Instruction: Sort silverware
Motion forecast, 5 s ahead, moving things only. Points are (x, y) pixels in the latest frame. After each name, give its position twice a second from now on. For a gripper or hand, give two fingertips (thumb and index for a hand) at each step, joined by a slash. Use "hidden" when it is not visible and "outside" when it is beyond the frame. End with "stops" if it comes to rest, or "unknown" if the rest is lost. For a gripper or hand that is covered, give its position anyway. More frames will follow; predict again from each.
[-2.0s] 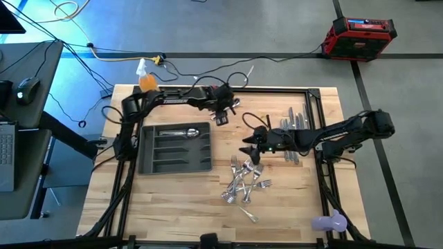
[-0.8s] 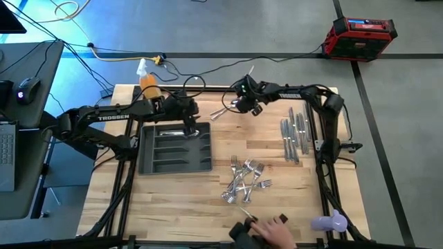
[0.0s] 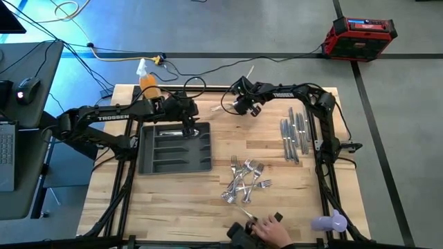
silver spoon: (227, 109) hidden hidden (238, 117) (237, 116) (238, 116) (237, 117) (232, 120) (230, 122) (227, 124) (222, 126)
silver spoon: (226, 106) hidden hidden (240, 108) stops
human hand: (259, 234)/(252, 225) outside outside outside (258, 243)/(271, 241) (264, 245)/(270, 239) (270, 246)/(269, 238) outside outside outside outside
robot's left gripper: (198, 111)/(199, 117) (198, 111)/(199, 117) (198, 112)/(199, 118) (198, 113)/(199, 119) (198, 113)/(199, 120) (196, 115)/(198, 121) (197, 115)/(198, 121) (207, 116)/(207, 123) (227, 117)/(225, 124) (228, 122)/(227, 125) (226, 125)/(226, 125)
robot's right gripper: (239, 106)/(238, 106) (245, 116)/(245, 116) (250, 123)/(250, 122) (252, 119)/(252, 114) (251, 122)/(246, 117) (251, 120)/(247, 115) (252, 112)/(252, 112) (246, 128)/(246, 128) (242, 131)/(242, 131) (241, 130)/(241, 130) (239, 129)/(239, 129)

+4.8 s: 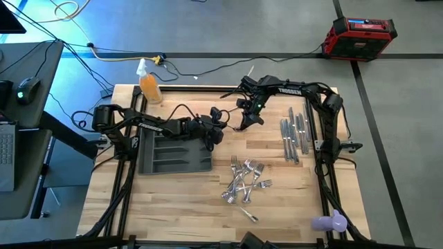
silver spoon: (226, 126) (216, 127) (188, 130) (179, 130) (179, 131) (180, 132) (180, 132) hidden hidden hidden hidden
silver spoon: (241, 107) (241, 107) (241, 107) (241, 107) (241, 107) (241, 107) (241, 107) (237, 108) (232, 110) (228, 111) (227, 112)
robot's left gripper: (227, 125)/(227, 125) (216, 124)/(216, 124) (182, 129)/(182, 129) (180, 129)/(180, 129) (177, 130)/(177, 131) (179, 107)/(181, 112) (189, 112)/(190, 117) (190, 115)/(191, 120) (192, 114)/(193, 119) (214, 118)/(214, 124) (222, 115)/(221, 122)
robot's right gripper: (240, 130)/(240, 130) (241, 125)/(240, 123) (237, 122)/(236, 120) (237, 125)/(235, 122) (237, 127)/(235, 124) (238, 122)/(238, 117) (244, 109)/(243, 102) (245, 108)/(245, 105) (244, 112)/(244, 112) (233, 115)/(233, 115) (231, 118)/(231, 118)

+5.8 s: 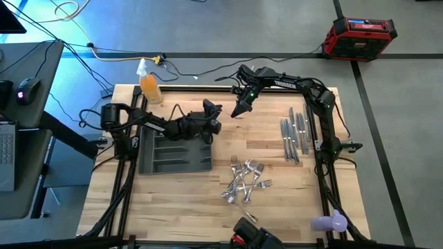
silver spoon: (227, 113) (225, 115) (223, 116) (217, 122) (217, 122) (217, 122) (217, 122) (217, 122) (214, 124) (183, 129) (180, 131)
robot's left gripper: (222, 106)/(222, 109) (222, 110)/(222, 110) (221, 111)/(221, 111) (212, 114)/(212, 114) (215, 119)/(216, 120) (218, 116)/(221, 121) (219, 112)/(223, 117) (219, 115)/(222, 119) (227, 117)/(227, 117) (189, 129)/(189, 129) (183, 133)/(183, 133)
robot's right gripper: (231, 118)/(231, 118) (231, 117)/(231, 117) (231, 117)/(231, 115) (235, 104)/(236, 99) (235, 114)/(234, 107) (245, 94)/(249, 87) (248, 102)/(251, 93) (245, 111)/(248, 102) (251, 115)/(255, 106) (257, 113)/(262, 104) (255, 118)/(260, 110)

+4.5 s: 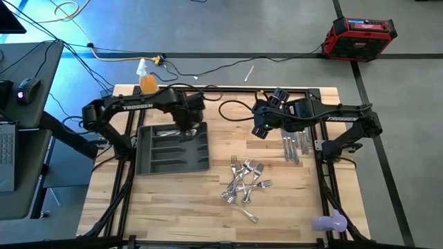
silver spoon: (183, 129) (180, 131) (180, 130) (179, 129) (179, 129) (180, 132) (181, 135) stops
robot's left gripper: (189, 129)/(189, 129) (183, 133)/(183, 133) (183, 130)/(183, 130) (178, 110)/(179, 115) (189, 137)/(190, 141) (198, 154)/(199, 158) (180, 173)/(181, 176) (188, 163)/(189, 167) (215, 168)/(215, 172) (231, 165)/(232, 168) (232, 164)/(236, 172)
robot's right gripper: (257, 113)/(262, 104) (255, 118)/(260, 110) (254, 119)/(259, 110) (252, 120)/(257, 111) (248, 153)/(250, 144) (230, 165)/(232, 155) (228, 167)/(230, 158) (230, 170)/(232, 160) (237, 174)/(238, 164) (245, 166)/(248, 157) (247, 166)/(250, 157)

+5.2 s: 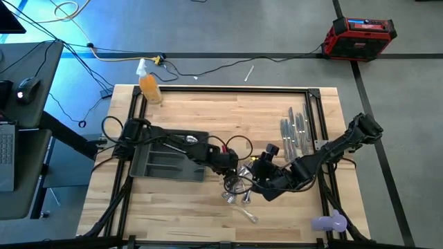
silver fork: (237, 177) (235, 176) (230, 174) (230, 174) (228, 173) (226, 165) (227, 161) (228, 159) stops
silver fork: (253, 183) (253, 183) (253, 183) (253, 183) (253, 183) (253, 185) (255, 187) (257, 190) stops
silver fork: (252, 187) (252, 187) (252, 187) (252, 187) (252, 187) (252, 187) (253, 192) (255, 199) (256, 205) stops
silver fork: (234, 176) (234, 176) (235, 177) (235, 177) (236, 178) (240, 182) (241, 185) (242, 187) stops
robot's left gripper: (230, 170)/(234, 177) (232, 165)/(237, 172) (226, 160)/(230, 168) (221, 162)/(224, 170) (224, 159)/(227, 167) (229, 164)/(229, 164) (231, 159)/(231, 159) (227, 152)/(227, 152) (225, 152)/(229, 159) (236, 139)/(240, 147) (219, 150)/(224, 158)

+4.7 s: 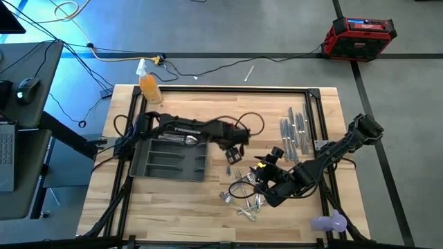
silver fork: (230, 158) (230, 158) (231, 158) (229, 157) (221, 155) (204, 152) (187, 149) (175, 148) stops
robot's left gripper: (229, 142)/(233, 149) (219, 151)/(224, 159) (225, 149)/(231, 156) (226, 147)/(233, 153) (228, 149)/(228, 151) (239, 150)/(239, 150) (193, 149)/(193, 149) (177, 147)/(177, 147) (178, 148)/(178, 150) (190, 150)/(191, 155) (222, 183)/(222, 189)

